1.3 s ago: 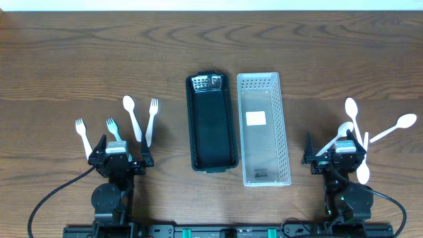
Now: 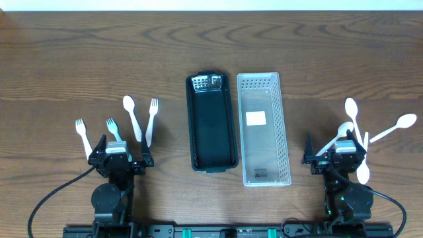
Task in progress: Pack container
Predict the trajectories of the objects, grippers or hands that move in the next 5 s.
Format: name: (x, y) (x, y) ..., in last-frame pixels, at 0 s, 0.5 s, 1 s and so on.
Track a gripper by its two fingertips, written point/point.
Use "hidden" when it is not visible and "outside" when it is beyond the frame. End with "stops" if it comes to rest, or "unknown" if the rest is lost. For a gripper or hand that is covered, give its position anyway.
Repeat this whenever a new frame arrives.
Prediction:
white perforated basket: (264, 130) (264, 130) (264, 130) (264, 130) (264, 130) (264, 130) (263, 127) (262, 122) (261, 118) stops
robot's left gripper: (106, 135)/(142, 134) (106, 135)/(142, 134) (112, 142)/(146, 138) (105, 135)/(142, 131) (121, 139)/(139, 137) (130, 138)/(130, 138) stops
robot's right gripper: (309, 134)/(347, 131) (308, 133)/(346, 130) (309, 131)/(345, 130) (312, 99)/(350, 96) (286, 65)/(286, 65) (262, 89)/(262, 89) (257, 82)/(257, 82) (253, 73)/(253, 73) (249, 71)/(249, 71) (266, 51)/(266, 51) (304, 95)/(304, 95)

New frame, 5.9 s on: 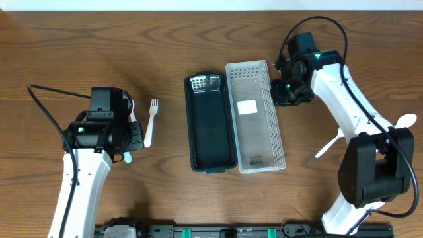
white plastic spoon: (335, 139) (335, 139) (335, 139) (335, 139) (335, 139) (335, 138) (326, 135) (293, 127) (259, 119) (247, 118) (247, 118)
robot's left gripper: (130, 138)/(130, 138) (122, 139)/(138, 137) (122, 139)/(139, 137) (118, 139)/(142, 136) stops
robot's right gripper: (276, 103)/(277, 103) (318, 88)/(350, 100) (333, 108)/(358, 129) (325, 122)/(347, 143) (326, 129)/(344, 144) (333, 135)/(336, 137) (332, 134)/(332, 134) (284, 79)/(284, 79) (251, 106)/(255, 105) (279, 65)/(301, 64) (351, 93)/(384, 100)

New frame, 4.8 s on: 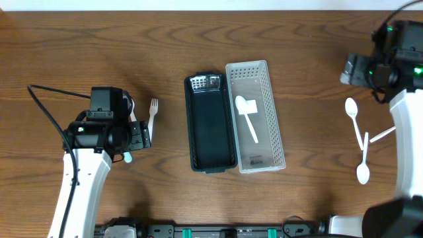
white plastic spoon: (354, 122) (354, 122) (352, 122) (350, 122) (341, 111) (281, 83) (253, 102) (250, 111) (249, 116) stops
robot's right gripper: (348, 70)/(382, 77) (342, 113)/(373, 118) (341, 119)/(359, 122) (347, 120)/(351, 121) (341, 116)/(341, 116) (278, 70)/(279, 70) (248, 106)/(249, 106) (260, 82)/(279, 81) (375, 94)/(398, 115) (355, 140)/(377, 162) (352, 142)/(374, 162)

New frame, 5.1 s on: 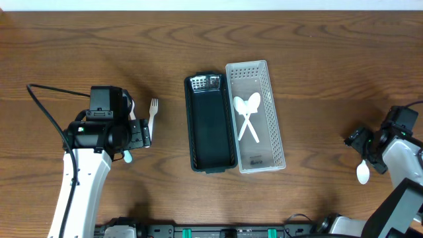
white plastic spoon: (364, 159) (362, 159) (352, 145) (339, 127) (304, 119) (255, 118) (251, 125) (250, 127) (249, 127) (247, 127) (245, 127)
robot's right gripper: (353, 141)/(375, 161) (351, 148)/(367, 161) (357, 153)/(360, 156) (348, 145)/(348, 145) (289, 84)/(290, 84) (252, 116)/(254, 115) (268, 89)/(280, 87) (305, 114)/(305, 114) (282, 137)/(282, 137) (272, 135)/(272, 135) (302, 119)/(311, 121)

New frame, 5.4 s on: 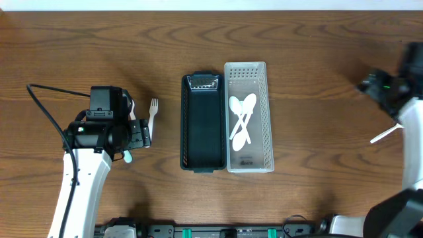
white plastic spoon: (395, 128) (395, 128) (395, 128) (395, 128) (387, 121) (377, 112) (327, 104) (252, 97) (243, 106) stops
robot's left gripper: (115, 138)/(145, 134) (115, 137)/(145, 133) (115, 137)/(145, 133) (115, 137)/(145, 133) (115, 137)/(145, 133) (115, 137)/(145, 133) (115, 137)/(145, 133) (115, 137)/(145, 133) (114, 136)/(144, 132) (116, 90)/(145, 88) (141, 116)/(164, 117)
robot's right gripper: (369, 86)/(395, 109) (396, 111)/(412, 135) (390, 118)/(405, 139) (389, 122)/(402, 139) (395, 129)/(397, 132) (390, 125)/(390, 125) (312, 64)/(312, 64) (250, 95)/(250, 95) (247, 90)/(258, 89) (322, 65)/(336, 68) (327, 68)/(341, 71)

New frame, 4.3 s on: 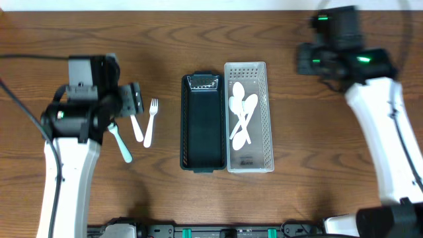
white plastic fork: (151, 122) (151, 122) (151, 122) (151, 122) (152, 123) (153, 123) (164, 116) (181, 104) (195, 110) (205, 127) (205, 127)
robot's left gripper: (107, 97)/(137, 94) (139, 106)/(163, 106) (142, 116)/(165, 117) (142, 120)/(165, 121) (150, 121)/(159, 121) (153, 121)/(156, 121) (153, 125)/(155, 125) (163, 100)/(165, 100) (203, 105)/(205, 105) (195, 113)/(210, 114) (118, 74)/(145, 68)
robot's right gripper: (298, 56)/(312, 57) (327, 68)/(341, 71) stops

